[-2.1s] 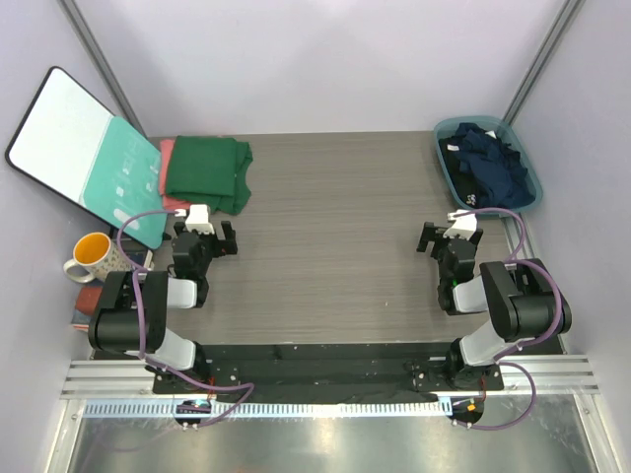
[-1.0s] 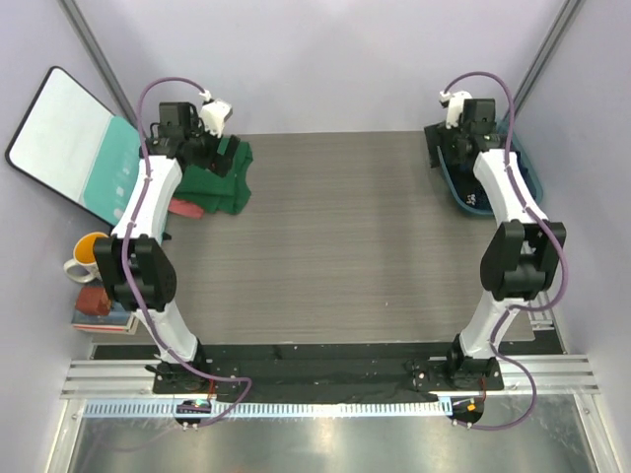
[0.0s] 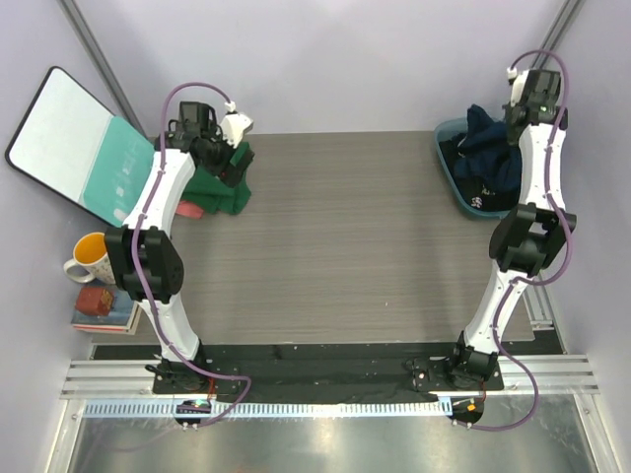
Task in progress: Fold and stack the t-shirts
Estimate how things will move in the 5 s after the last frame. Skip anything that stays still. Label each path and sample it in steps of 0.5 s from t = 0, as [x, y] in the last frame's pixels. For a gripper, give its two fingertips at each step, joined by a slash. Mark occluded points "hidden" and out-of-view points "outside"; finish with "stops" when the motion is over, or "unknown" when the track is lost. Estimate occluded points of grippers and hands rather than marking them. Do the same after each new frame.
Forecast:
navy blue t-shirt: [492, 153] [483, 121] [447, 181] [416, 232] [416, 232] [416, 232] [416, 232] [408, 215] [395, 189] [392, 179] [392, 175]
robot's left gripper: [217, 160]/[242, 180] [221, 139]/[248, 160] [223, 146]/[250, 166] [222, 144]/[250, 164] [267, 166]/[287, 188] [279, 163]/[299, 185] [281, 173]/[300, 195] [285, 176]/[303, 197] [324, 175]/[339, 197] [346, 183]/[360, 204] [331, 182]/[350, 206]
robot's right gripper: [518, 139]/[518, 139] [496, 65]/[497, 65] [430, 55]/[472, 28] [439, 177]/[467, 156] [409, 205]/[423, 177] [399, 256]/[406, 232] [408, 237]/[409, 237] [413, 167]/[413, 167] [420, 80]/[420, 80] [431, 52]/[432, 52] [429, 62]/[429, 62]

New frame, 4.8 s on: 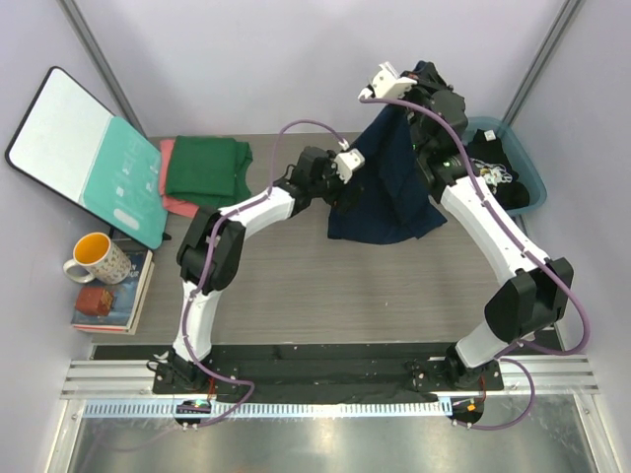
navy blue t-shirt: [392, 175] [392, 175] [395, 175] [392, 172] [380, 162] [376, 160] [372, 174] [356, 192] [355, 193] [355, 191] [346, 161]
robot's left gripper: [338, 179]/[356, 201] [324, 192]/[340, 217] [337, 209]/[346, 229] [337, 218]/[337, 218] [275, 155]/[275, 155] [238, 99]/[238, 99] [252, 160]/[252, 160] [270, 170]/[270, 170] [270, 169]/[270, 169] [262, 172]/[262, 172] [240, 108]/[240, 108]
robot's right gripper: [427, 63]/[427, 63] [435, 61]/[436, 60] [434, 60]/[435, 59] [436, 58]/[437, 58] [465, 68]/[466, 67] [477, 95]/[477, 95] [451, 161]/[469, 131] [400, 217]/[404, 187] [386, 233]/[390, 207] [388, 208]/[388, 208] [409, 120]/[409, 120]

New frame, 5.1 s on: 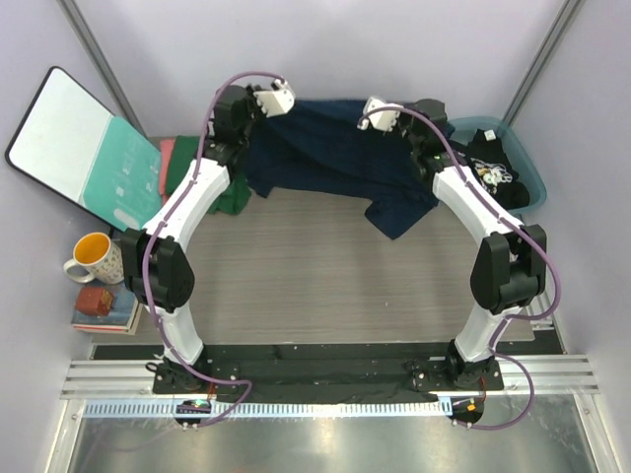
navy blue t-shirt: [345, 158] [343, 128] [346, 94] [347, 82] [320, 112] [340, 26] [340, 172] [346, 201] [349, 225] stops
robot's left gripper: [237, 94]/[237, 94] [230, 61]/[230, 61] [215, 20]/[215, 20] outside [194, 4]/[194, 4] outside [242, 200]/[242, 200] [239, 210]/[239, 210] [236, 246]/[236, 246] [223, 224]/[239, 249] [201, 223]/[232, 226]
robot's right gripper: [412, 108]/[412, 108] [439, 57]/[439, 57] [464, 24]/[464, 24] outside [443, 20]/[443, 20] [472, 7]/[472, 7] [430, 194]/[430, 194] [428, 216]/[428, 216] [429, 248]/[429, 238] [427, 241]/[431, 214] [412, 215]/[427, 184]

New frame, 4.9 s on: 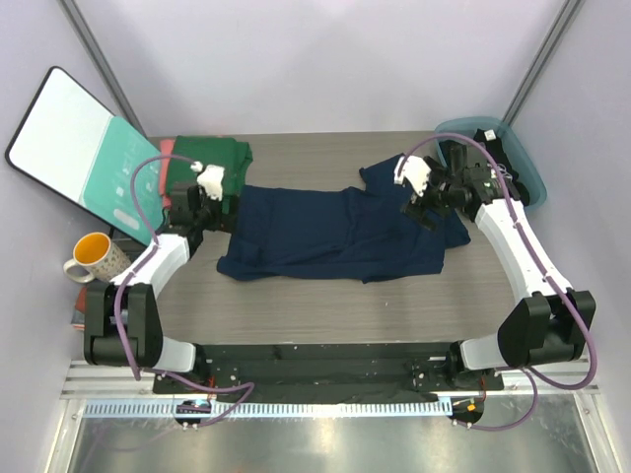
robot's left gripper: [205, 210]/[236, 217] [195, 233]/[227, 232] [187, 240]/[218, 233] [195, 233]/[226, 230] [196, 233]/[226, 230] [196, 233]/[226, 230] [196, 233]/[226, 230] [194, 214]/[225, 214] [191, 144]/[220, 171] [249, 215]/[253, 250] [253, 239]/[247, 270]
robot's right gripper: [414, 219]/[427, 188] [405, 213]/[420, 182] [402, 210]/[418, 179] [400, 212]/[414, 181] [401, 206]/[414, 175] [407, 197]/[423, 167] [408, 205]/[426, 177] [408, 206]/[428, 179] [412, 238]/[421, 205] [426, 302]/[419, 270] [419, 283]/[417, 253]

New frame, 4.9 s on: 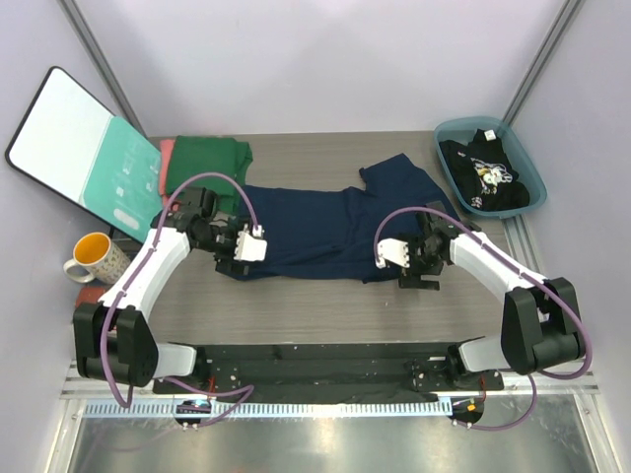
navy blue t-shirt: [347, 228] [347, 228] [348, 226] [344, 220] [340, 214] stops
robot's left gripper: [254, 235]/[248, 266] [246, 260]/[239, 279] [240, 259]/[240, 259] [236, 209]/[236, 209] [236, 185]/[236, 185] stops
robot's right gripper: [420, 286]/[418, 255] [416, 277]/[416, 250] [419, 260]/[419, 259] [425, 225]/[425, 225] [426, 199]/[433, 179] [411, 221]/[415, 202] [399, 247]/[402, 230] [402, 241]/[403, 235] [405, 235]/[406, 228] [405, 232]/[407, 225] [407, 230]/[407, 230]

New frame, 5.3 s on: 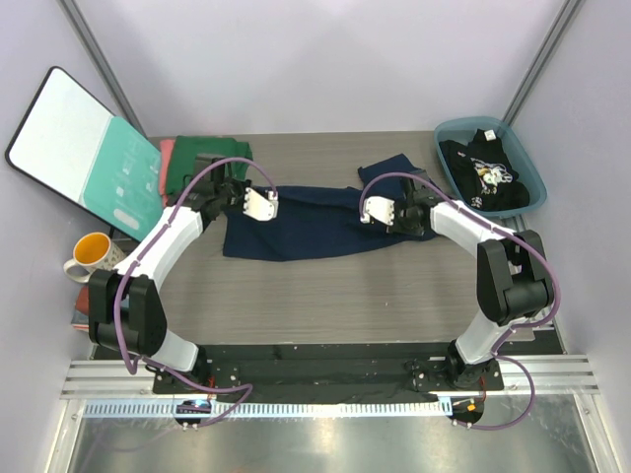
navy blue t-shirt: [340, 215] [328, 178] [342, 83] [334, 133] [289, 190] [306, 127] [323, 41] [327, 96] [314, 92] [312, 93] [311, 39]
robot's left gripper: [239, 185]/[239, 185] [236, 119]/[236, 119] [221, 7]/[221, 7] [202, 74]/[202, 74] [189, 120]/[189, 120] [196, 38]/[196, 38] outside [188, 34]/[188, 34] [138, 1]/[138, 1] outside outside
robot's right gripper: [409, 226]/[409, 226] [430, 114]/[430, 114] outside [510, 31]/[510, 31] [476, 109]/[476, 109] [497, 17]/[497, 17] outside [527, 21]/[527, 21] outside outside outside

